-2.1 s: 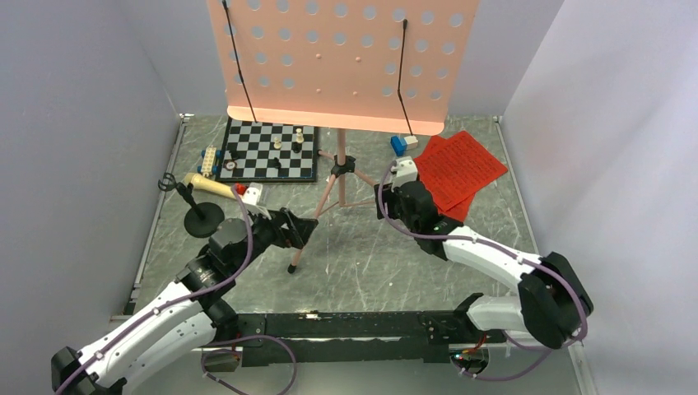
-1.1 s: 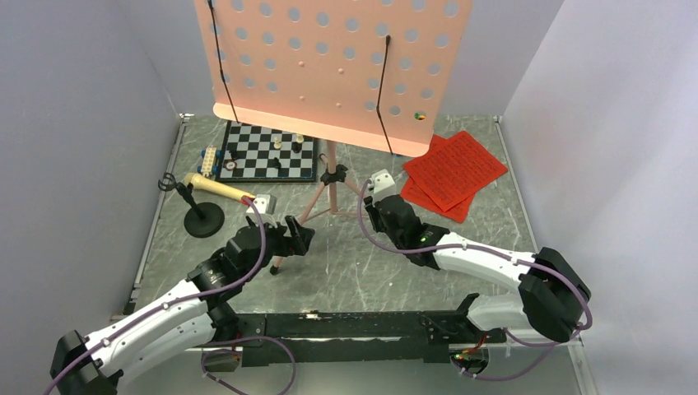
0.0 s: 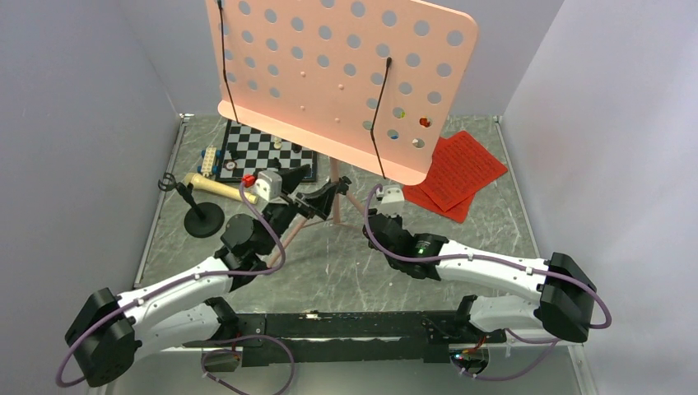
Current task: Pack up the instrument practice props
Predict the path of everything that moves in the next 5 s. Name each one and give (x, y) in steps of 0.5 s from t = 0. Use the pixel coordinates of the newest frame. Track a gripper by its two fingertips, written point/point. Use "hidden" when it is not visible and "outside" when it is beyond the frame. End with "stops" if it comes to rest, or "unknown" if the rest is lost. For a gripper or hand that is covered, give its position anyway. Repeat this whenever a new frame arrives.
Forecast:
pink perforated music stand: (338, 95) (336, 98) (333, 102) (346, 105) (352, 107) (348, 109) (339, 111) (331, 112) (326, 112) (329, 111) (321, 112)
robot's left gripper: (310, 165)/(338, 180) (331, 143)/(353, 155) (343, 149)/(349, 153) (350, 153)/(356, 157) (366, 154)/(370, 159) (349, 152)/(358, 161) (341, 153)/(346, 157) (331, 148)/(345, 158) (324, 149)/(343, 162) (326, 149)/(342, 159) (326, 154)/(334, 160)
robot's right gripper: (370, 227)/(379, 226) (368, 233)/(377, 231) (360, 245)/(383, 240) (350, 226)/(374, 213) (357, 222)/(360, 220) (348, 224)/(353, 223) (336, 226)/(353, 222) (367, 204)/(395, 204) (352, 191)/(368, 194) (343, 183)/(353, 190) (336, 186)/(341, 191)

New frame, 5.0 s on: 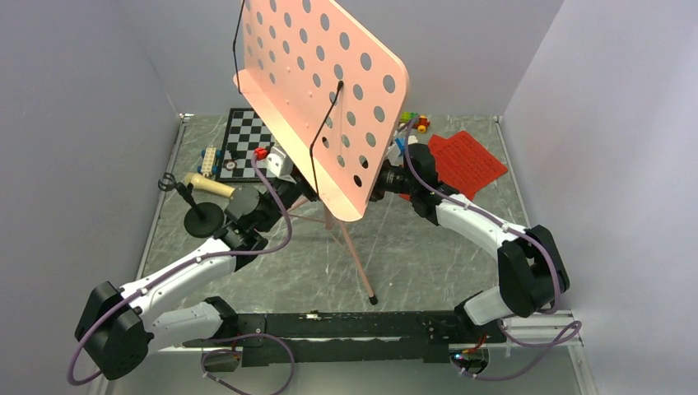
pink perforated music stand: (321, 112) (317, 112) (312, 113) (309, 114) (305, 115) (305, 116) (305, 117) (304, 115) stops
robot's left gripper: (327, 154)/(335, 160) (323, 156)/(330, 160) (319, 157)/(326, 161) (318, 158)/(325, 162) (315, 161)/(322, 165) stops
robot's right gripper: (337, 186)/(342, 191) (335, 186)/(335, 186) (330, 187)/(330, 187) (339, 197)/(351, 192) (324, 194)/(330, 195) (325, 194)/(327, 195) (328, 194)/(331, 192) (324, 189)/(324, 189) (337, 194)/(358, 180) (344, 199)/(363, 185) (328, 191)/(342, 177)

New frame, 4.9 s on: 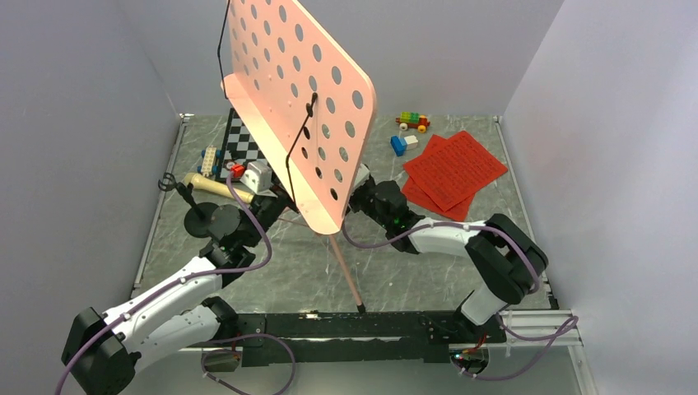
pink perforated music stand: (301, 119) (296, 115) (298, 129) (294, 144) (291, 158) (288, 170) (279, 173) stops
robot's left gripper: (313, 164)/(319, 169) (309, 163)/(316, 167) (321, 170)/(326, 174) (324, 164)/(329, 168) (324, 178)/(329, 184) (324, 188)/(327, 193) (318, 188)/(322, 193) stops
robot's right gripper: (331, 192)/(346, 176) (331, 185)/(332, 183) (348, 199)/(350, 197) (356, 213)/(358, 212) (357, 220)/(359, 219) (359, 226)/(363, 224) (358, 239)/(382, 231) (336, 211)/(356, 212) (325, 224)/(332, 226) (323, 225)/(326, 227) (323, 224)/(323, 224)

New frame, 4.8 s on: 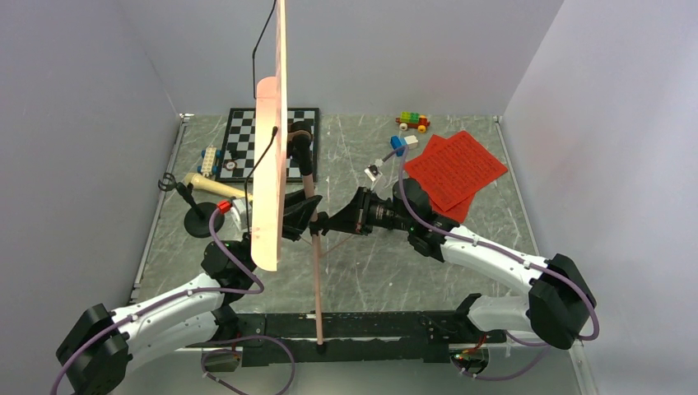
pink perforated music stand: (277, 176) (274, 173) (273, 172) (273, 172) (274, 171) (274, 171) (273, 172) (271, 171) (272, 172) (275, 172) (289, 167)
robot's right gripper: (324, 225)/(324, 225) (320, 223)/(320, 223) (319, 223)/(319, 222) (340, 207)/(369, 196) (324, 222)/(338, 230) (320, 223)/(327, 230) (318, 220)/(322, 224) (317, 220)/(321, 220) (320, 227)/(334, 223) (322, 228)/(325, 226) (333, 220)/(353, 205)

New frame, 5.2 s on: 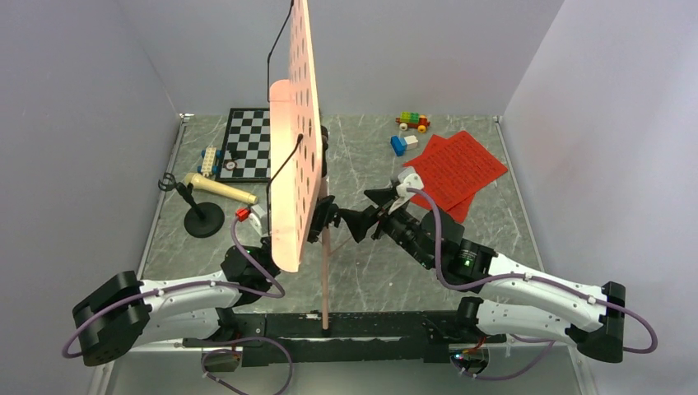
pink perforated music stand: (299, 163) (309, 160) (315, 159) (343, 151) (351, 151) (346, 155) (348, 152) (350, 149) (355, 145) (342, 152) (338, 154)
robot's left gripper: (330, 194)/(335, 198) (337, 197)/(343, 202) (336, 198)/(344, 205) (310, 218)/(334, 234) (292, 213)/(319, 233) (320, 208)/(342, 229) (332, 222)/(334, 225) (309, 216)/(312, 219) (294, 207)/(317, 222) (299, 201)/(325, 225) (339, 207)/(357, 233)
robot's right gripper: (339, 208)/(364, 191) (316, 181)/(343, 162) (316, 177)/(321, 172) (342, 174)/(347, 169) (336, 184)/(339, 177) (332, 194)/(335, 187) (329, 198)/(331, 191) (315, 188)/(316, 182) (327, 190)/(328, 183) (326, 196)/(326, 189) (323, 200)/(323, 192)

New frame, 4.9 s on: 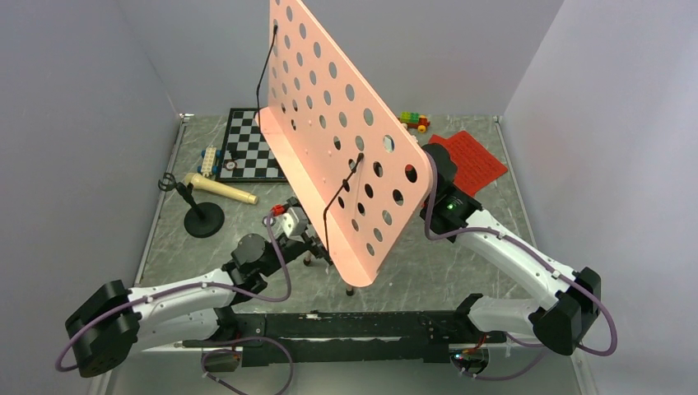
pink perforated music stand: (338, 154) (333, 155) (333, 157) (340, 159) (344, 156) (351, 155) (350, 153) (347, 148) (355, 146) (353, 154) (352, 155)
robot's left gripper: (338, 206)/(357, 233) (347, 217)/(355, 230) (341, 218)/(351, 231) (344, 218)/(354, 231) (342, 216)/(354, 229) (344, 216)/(357, 229) (342, 215)/(356, 226) (342, 214)/(356, 226) (338, 212)/(358, 230) (325, 214)/(351, 240) (349, 233)/(358, 245)
robot's right gripper: (323, 200)/(323, 192) (321, 204)/(321, 197) (312, 220)/(315, 200) (323, 205)/(334, 183) (323, 203)/(338, 185) (323, 207)/(340, 193) (329, 201)/(344, 191) (330, 196)/(335, 191) (333, 199)/(337, 194) (332, 207)/(335, 201) (330, 209)/(333, 203)

